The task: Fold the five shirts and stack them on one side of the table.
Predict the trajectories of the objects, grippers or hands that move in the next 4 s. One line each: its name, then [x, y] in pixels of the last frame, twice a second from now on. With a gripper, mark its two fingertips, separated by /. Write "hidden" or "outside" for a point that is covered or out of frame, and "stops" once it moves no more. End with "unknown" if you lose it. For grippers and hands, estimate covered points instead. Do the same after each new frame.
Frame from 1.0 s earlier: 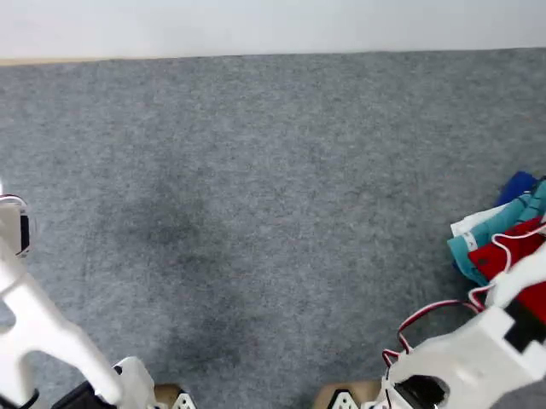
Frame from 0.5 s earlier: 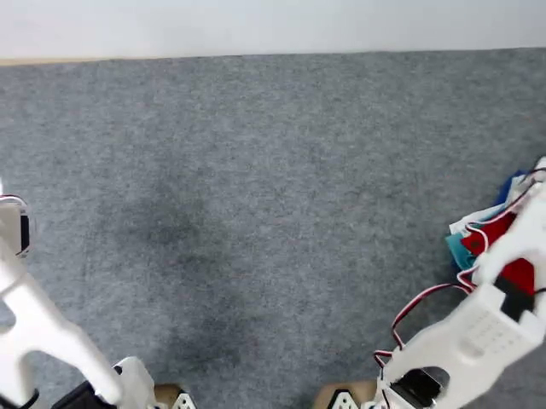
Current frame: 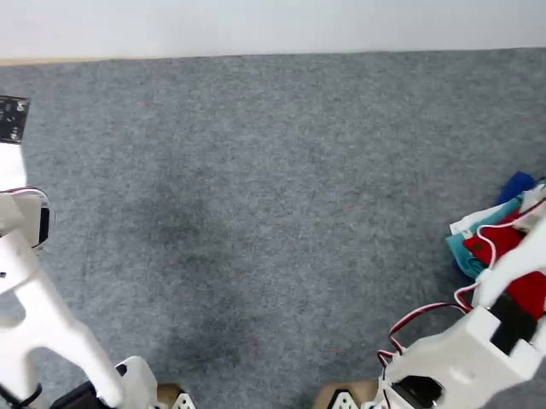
left gripper: outside outside [19, 220]/[9, 223] [78, 252]/[68, 254] [137, 285]/[128, 285] [150, 302]/[142, 302] [153, 314]/[144, 314] [153, 323]/[144, 323] [153, 323]/[144, 323]
right gripper: outside [543, 155]/[516, 128] [522, 198]/[493, 177] [466, 243]/[445, 230] [410, 288]/[398, 283] [394, 311]/[384, 308] [389, 328]/[380, 326] stops

